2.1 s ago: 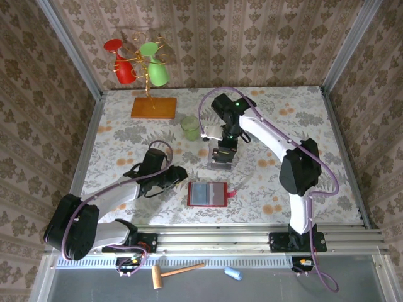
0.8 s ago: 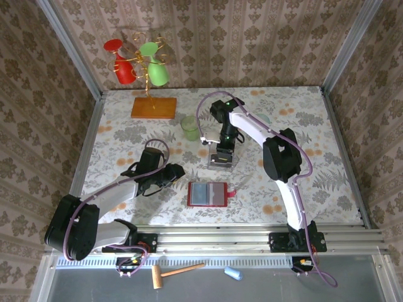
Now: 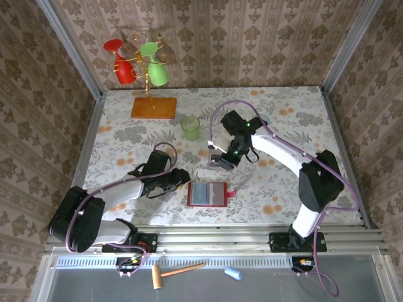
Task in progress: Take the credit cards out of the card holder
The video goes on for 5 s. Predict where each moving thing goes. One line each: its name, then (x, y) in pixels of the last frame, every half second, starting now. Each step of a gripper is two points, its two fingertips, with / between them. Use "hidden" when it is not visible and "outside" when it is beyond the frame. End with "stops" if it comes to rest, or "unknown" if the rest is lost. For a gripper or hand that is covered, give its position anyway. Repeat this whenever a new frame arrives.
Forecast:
robot's left gripper: (185, 182)/(190, 179) (188, 191)/(193, 188) (189, 191)/(194, 188) (188, 185)/(192, 182) (190, 190)/(191, 189) stops
robot's right gripper: (223, 166)/(225, 162) (219, 176)/(223, 172) (219, 174)/(224, 173) (218, 178)/(221, 179) (211, 182)/(214, 183) (207, 188)/(212, 189) (201, 189)/(206, 190) (200, 191)/(205, 193) (200, 192)/(206, 193) (202, 191)/(208, 193) (203, 192)/(210, 193)

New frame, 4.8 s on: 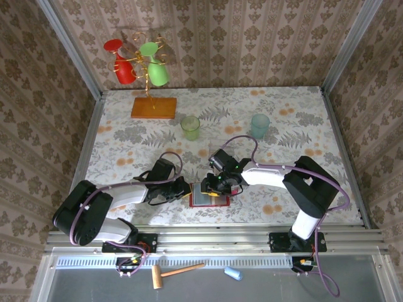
robot's left gripper: (190, 192)/(191, 191) (190, 192)/(191, 191) (188, 190)/(191, 188) (194, 189)/(196, 187) (197, 191)/(199, 189) (199, 190)/(201, 189) (199, 188)/(202, 186) (205, 185)/(211, 181) (216, 185)/(223, 181) stops
robot's right gripper: (203, 191)/(209, 193) (205, 191)/(211, 193) (205, 191)/(211, 193) (205, 191)/(211, 193) (205, 191)/(211, 193) (205, 188)/(211, 190) (212, 179)/(218, 181) (223, 175)/(229, 178) (228, 175)/(234, 178) stops

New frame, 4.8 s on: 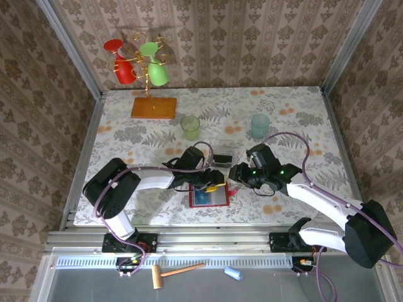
robot's left gripper: (218, 187)/(225, 183) (211, 184)/(219, 180) (202, 189)/(209, 184) (199, 192)/(203, 189) (197, 193)/(200, 191) (195, 194)/(199, 192) (194, 195)/(198, 193) (194, 195)/(198, 193) (194, 196)/(198, 194) (194, 196)/(198, 194) (196, 192)/(199, 191)
robot's right gripper: (230, 175)/(236, 179) (227, 179)/(234, 182) (216, 182)/(223, 184) (209, 187)/(215, 189) (205, 188)/(210, 190) (203, 190)/(208, 191) (203, 190)/(208, 192) (204, 190)/(209, 192) (206, 191)/(211, 192) stops

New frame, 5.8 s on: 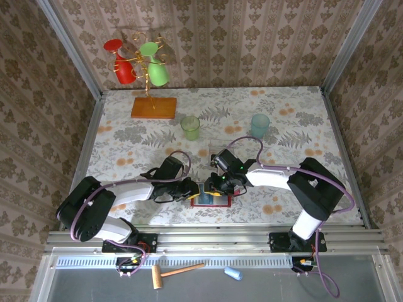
blue credit card: (206, 194) (206, 194) (207, 194) (208, 194) (208, 194) (208, 194) (208, 194) (210, 194) (214, 193) (218, 194) (219, 194)
robot's right gripper: (206, 191)/(211, 193) (207, 192)/(212, 193) (208, 192)/(213, 193) (211, 190)/(216, 191) (213, 190)/(216, 191) (213, 192)/(215, 193) (213, 192)/(214, 193) (215, 191)/(216, 191) (221, 190)/(221, 191) (223, 191)/(224, 191) (225, 191)/(226, 191)

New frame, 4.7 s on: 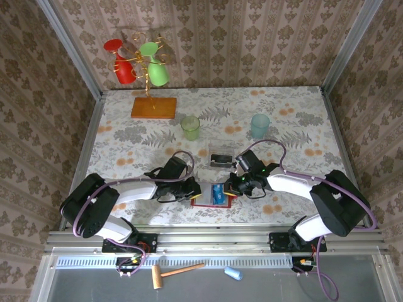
blue credit card: (219, 194) (220, 194) (219, 193) (218, 193) (219, 192) (223, 190) (227, 187) (230, 184) (229, 169) (226, 150) (222, 143)
robot's left gripper: (200, 193)/(201, 193) (201, 194)/(202, 194) (201, 194)/(203, 193) (199, 189)/(201, 188) (197, 188)/(199, 187) (194, 185)/(196, 184) (192, 183)/(194, 181) (190, 183)/(192, 182) (188, 183)/(190, 181) (186, 182)/(188, 181) (183, 182)/(185, 180)
robot's right gripper: (224, 191)/(225, 191) (225, 191)/(226, 191) (223, 190)/(225, 191) (220, 191)/(223, 192) (221, 192)/(222, 192) (223, 189)/(223, 190) (226, 184)/(226, 184) (234, 183)/(234, 183) (232, 166)/(232, 166) (228, 147)/(228, 147) (223, 137)/(223, 137)

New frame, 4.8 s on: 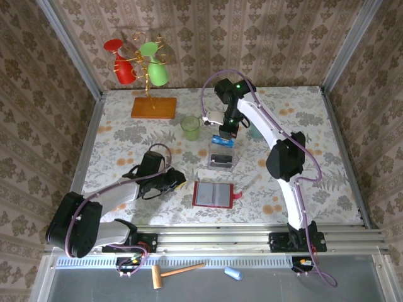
blue credit card: (222, 141) (222, 146) (222, 150) (222, 153) (222, 154) (222, 154) (222, 154) (222, 154) hidden (221, 150) (222, 149)
robot's right gripper: (225, 138)/(225, 138) (223, 141)/(223, 141) (223, 147)/(223, 147) (224, 152)/(224, 152) (223, 153)/(223, 153) (221, 152)/(222, 149) (223, 146)/(225, 142) (223, 168)/(226, 165) (222, 172)/(225, 170) stops

